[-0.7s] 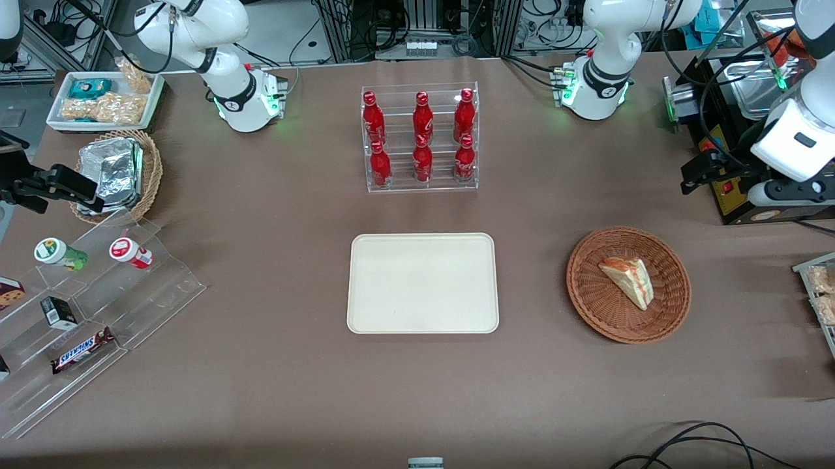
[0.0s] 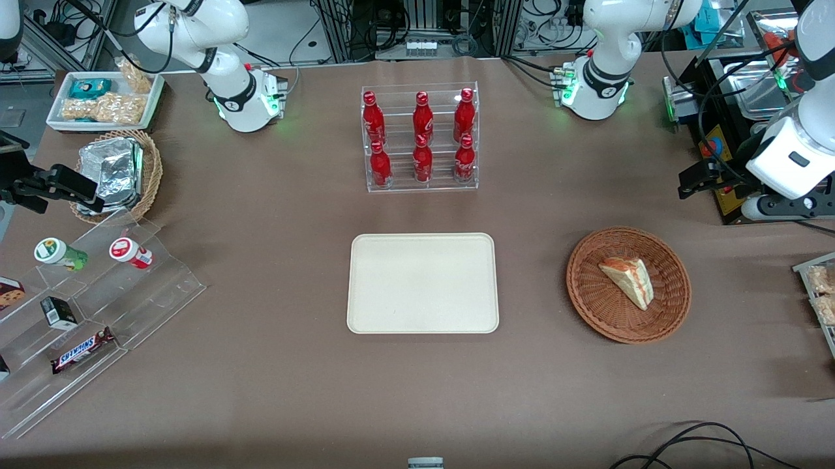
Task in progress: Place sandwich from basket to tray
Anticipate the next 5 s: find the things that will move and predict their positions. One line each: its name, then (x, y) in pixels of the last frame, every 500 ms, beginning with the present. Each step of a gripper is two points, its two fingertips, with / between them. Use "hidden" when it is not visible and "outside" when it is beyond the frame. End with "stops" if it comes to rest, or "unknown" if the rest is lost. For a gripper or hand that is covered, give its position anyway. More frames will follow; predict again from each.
triangular sandwich: (629, 280) (629, 280) (629, 280) (629, 280) (629, 280) (629, 275) (556, 287) (460, 288) (439, 288) (430, 288) (423, 288)
right gripper: (681, 177)/(682, 195) (657, 209)/(664, 225) (634, 242)/(645, 255) (626, 262)/(640, 269) (627, 276)/(642, 274) (628, 278)/(643, 272) (548, 285)/(565, 286) (451, 290)/(469, 290) (429, 283)/(449, 283) (420, 273)/(443, 273) (430, 262)/(455, 263)

